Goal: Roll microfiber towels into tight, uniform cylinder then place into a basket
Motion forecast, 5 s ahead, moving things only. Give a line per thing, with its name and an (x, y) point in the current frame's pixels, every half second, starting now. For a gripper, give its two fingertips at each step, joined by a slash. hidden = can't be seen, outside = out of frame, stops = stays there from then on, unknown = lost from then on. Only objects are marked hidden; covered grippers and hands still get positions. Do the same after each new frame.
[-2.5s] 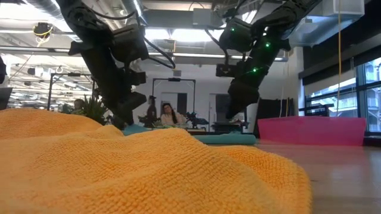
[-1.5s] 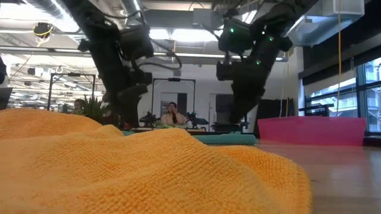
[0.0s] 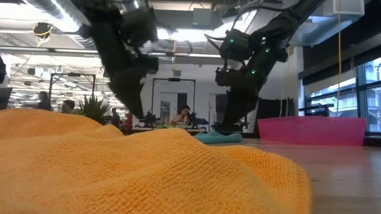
teal microfiber towel: (188, 139) (182, 138) (176, 138) (176, 139) (176, 139) (176, 139) (175, 139) (179, 136) (182, 130) (187, 127) (192, 127)
robot's left gripper: (139, 120)/(140, 121) (129, 141)/(130, 142) (137, 141)/(138, 142) (150, 124)/(150, 123) (145, 94)/(145, 93) (142, 96)/(142, 95) stops
robot's right gripper: (224, 125)/(226, 127) (219, 139)/(222, 140) (212, 133)/(215, 133) (216, 118)/(217, 117) (231, 109)/(222, 109) (224, 137)/(214, 133) (217, 153)/(209, 149) (208, 138)/(208, 138) (196, 114)/(196, 114) (202, 114)/(202, 113) (206, 114)/(206, 114)

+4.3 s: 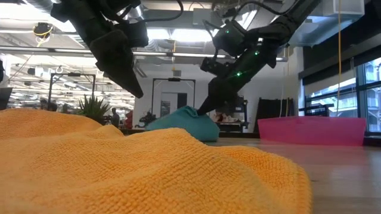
teal microfiber towel: (183, 127) (192, 127) (193, 128) (192, 134) (193, 135) (186, 137) stops
robot's left gripper: (141, 96)/(141, 95) (141, 96)/(141, 95) (141, 96)/(141, 95) (141, 96)/(141, 95) (141, 96)/(141, 95) (138, 98)/(138, 97) (135, 82)/(134, 80) (125, 67)/(121, 64) (133, 85)/(128, 84) (149, 109)/(147, 111) (151, 110)/(150, 112)
robot's right gripper: (198, 113)/(198, 113) (205, 114)/(205, 114) (205, 115)/(206, 114) (202, 114)/(205, 113) (210, 139)/(212, 138) (203, 138)/(207, 142) (202, 90)/(202, 95) (229, 82)/(220, 84) (227, 88)/(214, 89) (223, 98)/(208, 98) (219, 106)/(206, 105)

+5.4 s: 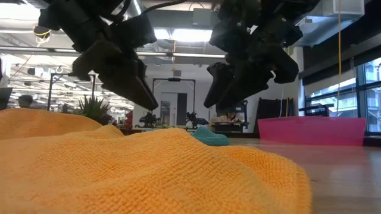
teal microfiber towel: (185, 137) (185, 137) (184, 137) (183, 137) (181, 137) (179, 137) (180, 137) (183, 131) (185, 126) (187, 124) (191, 123)
robot's left gripper: (156, 106)/(154, 108) (157, 125)/(153, 129) (158, 125)/(155, 129) (157, 125)/(154, 129) (153, 127)/(150, 132) (146, 140)/(144, 145) (141, 147)/(141, 147) (144, 119)/(144, 119) (145, 115)/(145, 115) (147, 113)/(147, 113) (159, 113)/(159, 113)
robot's right gripper: (219, 106)/(206, 105) (211, 128)/(200, 122) (209, 149)/(199, 141) (197, 143)/(194, 141) (191, 138)/(191, 137) (190, 137)/(190, 137) (194, 140)/(194, 139) (200, 134)/(200, 134) (199, 112)/(199, 112) (202, 109)/(202, 110) (204, 111)/(203, 111)

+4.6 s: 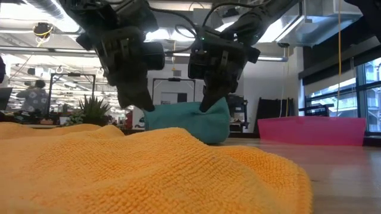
teal microfiber towel: (188, 124) (192, 122) (196, 121) (199, 122) (206, 121) (211, 121) (217, 120) (223, 120) (225, 121) (225, 123) (225, 125)
robot's left gripper: (150, 110)/(150, 110) (162, 115)/(162, 115) (164, 94)/(164, 94) (172, 103)/(172, 103) (180, 101)/(180, 101) (194, 91)/(194, 91) (196, 107)/(196, 107) (195, 111)/(195, 111) (192, 118)/(192, 118) (189, 119)/(189, 119) (196, 111)/(196, 111)
robot's right gripper: (202, 110)/(202, 110) (204, 111)/(204, 111) (207, 108)/(207, 108) (209, 107)/(209, 107) (213, 107)/(214, 108) (213, 108)/(214, 109) (215, 109)/(215, 110) (228, 101)/(228, 102) (229, 111)/(229, 112) (227, 117)/(228, 117) (228, 117)/(228, 117)

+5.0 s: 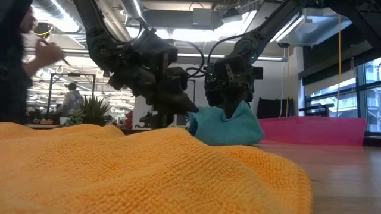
teal microfiber towel: (225, 125) (226, 130) (226, 131) (226, 130) (226, 130) (226, 130) (226, 130) (226, 130) (226, 133) (226, 136) (224, 136)
robot's left gripper: (196, 111)/(196, 111) (192, 130)/(192, 130) (187, 137)/(187, 137) (186, 138)/(186, 138) (186, 139)/(186, 139) (185, 139)/(185, 139) stops
robot's right gripper: (228, 117)/(228, 117) (228, 125)/(229, 125) (226, 124)/(227, 127) (222, 120)/(226, 130) (219, 120)/(225, 130) (216, 112)/(221, 120) (220, 99)/(223, 104) (215, 103)/(216, 109) (224, 128)/(225, 131) (228, 138)/(229, 141) (226, 140)/(228, 144)

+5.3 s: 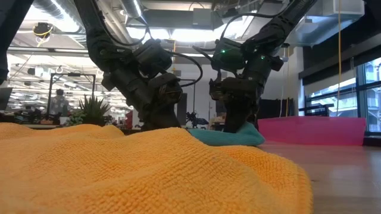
teal microfiber towel: (223, 136) (213, 134) (204, 132) (203, 131) (203, 132) (201, 133) (200, 134) (200, 134) (201, 134) (202, 133) (202, 127)
robot's left gripper: (182, 140)/(183, 138) (185, 118)/(186, 114) (171, 106)/(170, 104) (171, 117)/(171, 117) (174, 128)/(175, 129) (175, 128)/(175, 128) (175, 128)/(175, 128) (175, 128)/(175, 128) (175, 128)/(175, 128) (169, 134)/(168, 134) (168, 133)/(167, 134)
robot's right gripper: (225, 140)/(227, 144) (222, 139)/(226, 144) (197, 124)/(203, 131) (196, 99)/(201, 105) (216, 94)/(213, 96) (216, 130)/(211, 127) (218, 148)/(213, 143) (216, 148)/(215, 146) (216, 148)/(216, 148) (219, 135)/(219, 135) (220, 114)/(220, 114)

